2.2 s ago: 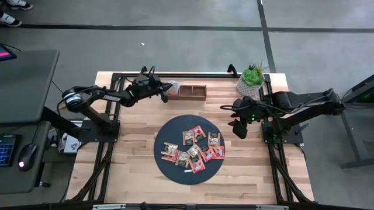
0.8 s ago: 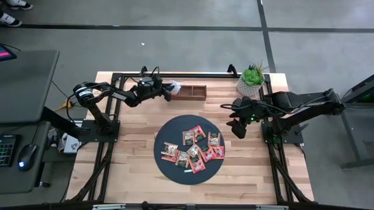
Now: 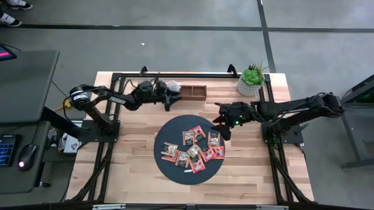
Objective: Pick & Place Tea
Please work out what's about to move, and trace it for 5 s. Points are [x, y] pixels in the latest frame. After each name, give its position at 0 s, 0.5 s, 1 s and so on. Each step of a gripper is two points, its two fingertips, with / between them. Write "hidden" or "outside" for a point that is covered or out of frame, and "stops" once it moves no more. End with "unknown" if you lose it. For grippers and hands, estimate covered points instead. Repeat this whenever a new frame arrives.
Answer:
robot's left gripper: [181, 94]/[183, 97] [182, 124]/[182, 126] [168, 139]/[168, 141] [157, 146]/[157, 148] [159, 148]/[160, 150] [160, 149]/[161, 150] [159, 149]/[163, 152] [163, 147]/[167, 149] [162, 149]/[166, 151] stops
robot's right gripper: [210, 127]/[212, 122] [205, 131]/[205, 125] [185, 145]/[184, 139] [176, 154]/[175, 148] stops

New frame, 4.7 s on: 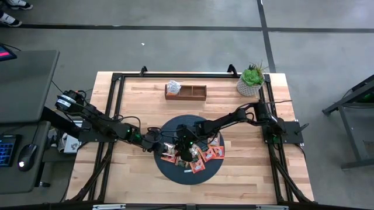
beige tea packet: [169, 149] [169, 149] [170, 149] [172, 139] [175, 118] [177, 98] [181, 87] [185, 87] stops
robot's left gripper: [163, 150]/[167, 152] [164, 151]/[165, 151] [166, 149]/[166, 149] [168, 143]/[168, 143] [169, 119]/[169, 119] [171, 95]/[171, 95] [179, 85]/[179, 85] [184, 82]/[184, 82] [181, 84]/[181, 84] stops
robot's right gripper: [175, 156]/[175, 150] [174, 156]/[173, 149] [174, 155]/[174, 149] [177, 141]/[177, 135] [199, 118]/[200, 111] [213, 116]/[214, 109] [220, 119]/[221, 113] [220, 118]/[222, 112] [218, 117]/[220, 111] stops

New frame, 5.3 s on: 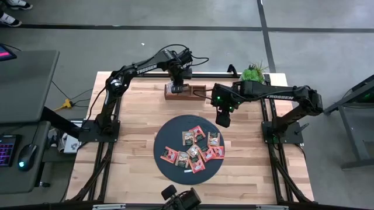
robot's left gripper: [181, 85]/[181, 85] [182, 84]/[182, 86] [183, 83]/[182, 87] [180, 92]/[180, 97] [164, 122]/[164, 126] [155, 143]/[156, 147] [157, 151]/[157, 156] [159, 154]/[159, 158] [161, 156]/[162, 160] [165, 155]/[166, 159] [166, 152]/[168, 155]
robot's right gripper: [217, 117]/[219, 110] [217, 117]/[219, 110] [217, 118]/[218, 112] [213, 127]/[214, 121] [199, 131]/[200, 125] [180, 146]/[180, 139] [175, 160]/[175, 154] [173, 162]/[174, 155] [176, 161]/[177, 154] stops

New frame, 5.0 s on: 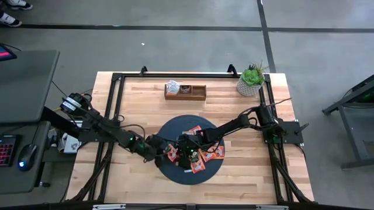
red tea packet: [172, 153] [172, 153] [173, 155] [173, 157] [174, 159] [175, 157] [176, 153] [176, 150] [178, 149] [183, 148] [187, 141]
robot's left gripper: [166, 152]/[168, 155] [169, 153]/[171, 156] [171, 153]/[172, 156] [170, 153]/[172, 156] [171, 156]/[171, 156] [171, 155]/[171, 155] [177, 151]/[177, 151] [175, 148]/[175, 148] [177, 147]/[177, 147] [177, 146]/[177, 146] [177, 137]/[177, 142]
robot's right gripper: [176, 161]/[177, 155] [176, 161]/[177, 154] [177, 162]/[178, 155] [179, 166]/[179, 160] [178, 165]/[178, 158] [178, 162]/[179, 155] [177, 152]/[176, 146] [181, 155]/[180, 148] [180, 149]/[180, 147] [180, 147]/[180, 147] [184, 141]/[184, 141]

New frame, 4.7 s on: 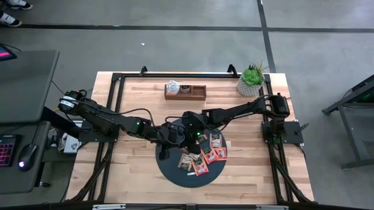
red tea packet: [185, 147] [189, 137] [199, 92] [197, 84] [197, 85] [198, 89] stops
robot's left gripper: [179, 145]/[179, 145] [171, 129]/[172, 137] [167, 121]/[169, 129] [176, 124]/[177, 132] [177, 124]/[179, 131] [177, 124]/[179, 131] [177, 124]/[179, 131] [179, 125]/[181, 133] [186, 137]/[186, 144] [187, 141]/[187, 148] [187, 140]/[187, 148]
robot's right gripper: [180, 146]/[180, 146] [188, 129]/[188, 129] [202, 90]/[202, 90] [201, 81]/[201, 81] [200, 84]/[200, 84] [201, 85]/[201, 85] [202, 85]/[202, 83] [205, 102]/[204, 98] [210, 131]/[209, 128] [214, 149]/[213, 146] [211, 150]/[212, 147]

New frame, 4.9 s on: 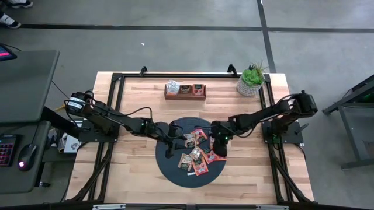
red tea packet: [210, 155] [210, 155] [209, 155] [208, 154] [207, 154] [207, 153] [206, 148] [205, 129] [203, 102] [201, 97] [200, 91]
robot's right gripper: [212, 150]/[212, 146] [209, 151]/[212, 146] [208, 150]/[212, 146] [208, 152]/[213, 148] [207, 149]/[210, 147] [208, 147]/[208, 147] [206, 144]/[206, 144] [207, 123]/[207, 123] [206, 95]/[206, 95] [203, 85]/[204, 85] [204, 85]/[204, 85]

